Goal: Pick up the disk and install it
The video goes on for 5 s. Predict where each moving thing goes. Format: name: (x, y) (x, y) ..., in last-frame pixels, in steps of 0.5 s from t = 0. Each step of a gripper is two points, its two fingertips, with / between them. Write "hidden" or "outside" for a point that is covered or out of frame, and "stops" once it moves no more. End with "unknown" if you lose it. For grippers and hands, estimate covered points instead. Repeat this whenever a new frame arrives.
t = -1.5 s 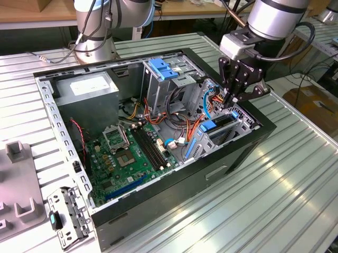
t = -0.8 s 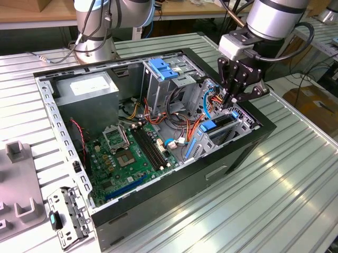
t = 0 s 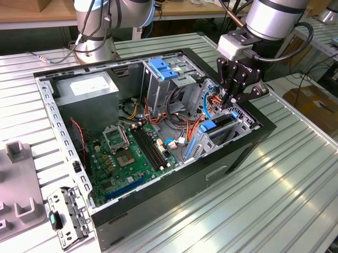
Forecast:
gripper: (226, 103)/(228, 105) (226, 103)/(228, 105) (225, 103)/(227, 105) (225, 104)/(227, 106) (226, 104)/(228, 106) (229, 107)/(230, 109) (228, 108)/(230, 110) (226, 110)/(228, 112) stops

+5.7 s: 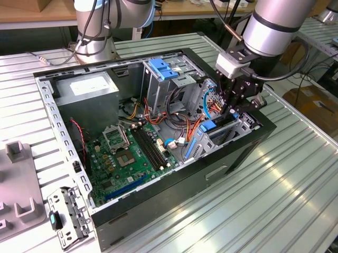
gripper: (225, 113)/(227, 115) (225, 113)/(227, 115) (227, 108)/(231, 112) (227, 107)/(231, 110) (229, 109)/(230, 109) (229, 109)/(229, 109) (229, 109)/(229, 109) (229, 109)/(229, 109) (227, 110)/(227, 110) (223, 111)/(224, 111) (225, 108)/(225, 108)

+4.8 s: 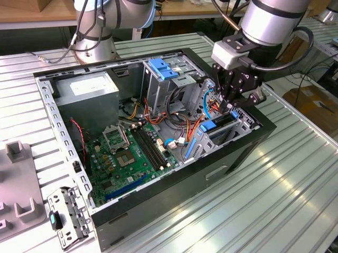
gripper: (224, 110)/(224, 110) (226, 106)/(226, 106) (226, 106)/(226, 106) (226, 106)/(226, 106) (226, 106)/(226, 106) (227, 104)/(227, 104) (228, 100)/(228, 100) (230, 101)/(230, 101) (227, 99)/(228, 99) stops

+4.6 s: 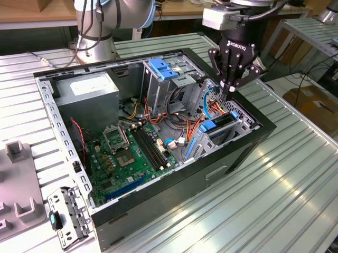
gripper: (227, 98)/(227, 98) (229, 98)/(229, 98) (229, 98)/(229, 98) (229, 98)/(229, 98) (231, 98)/(231, 98) (228, 95)/(228, 95) (223, 91)/(223, 91) (214, 87)/(214, 87) (212, 82)/(212, 82) (214, 83)/(214, 83) (212, 85)/(213, 86)

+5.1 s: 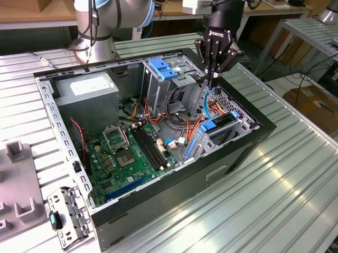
gripper: (211, 85)/(214, 86) (212, 85)/(215, 86) (215, 84)/(218, 85) (216, 83)/(220, 85) (214, 84)/(218, 85) (212, 87)/(217, 89) (212, 90)/(215, 91) (213, 91)/(215, 91) (213, 92)/(214, 93) (212, 95)/(214, 95) (212, 96)/(214, 97)

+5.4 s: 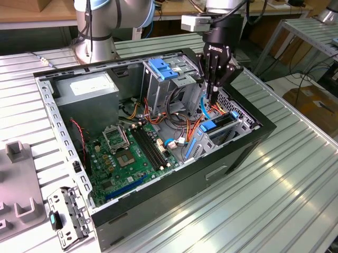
gripper: (212, 98)/(213, 99) (212, 100)/(213, 101) (211, 100)/(212, 101) (213, 101)/(215, 103) (215, 105)/(217, 106) (218, 108)/(219, 109) stops

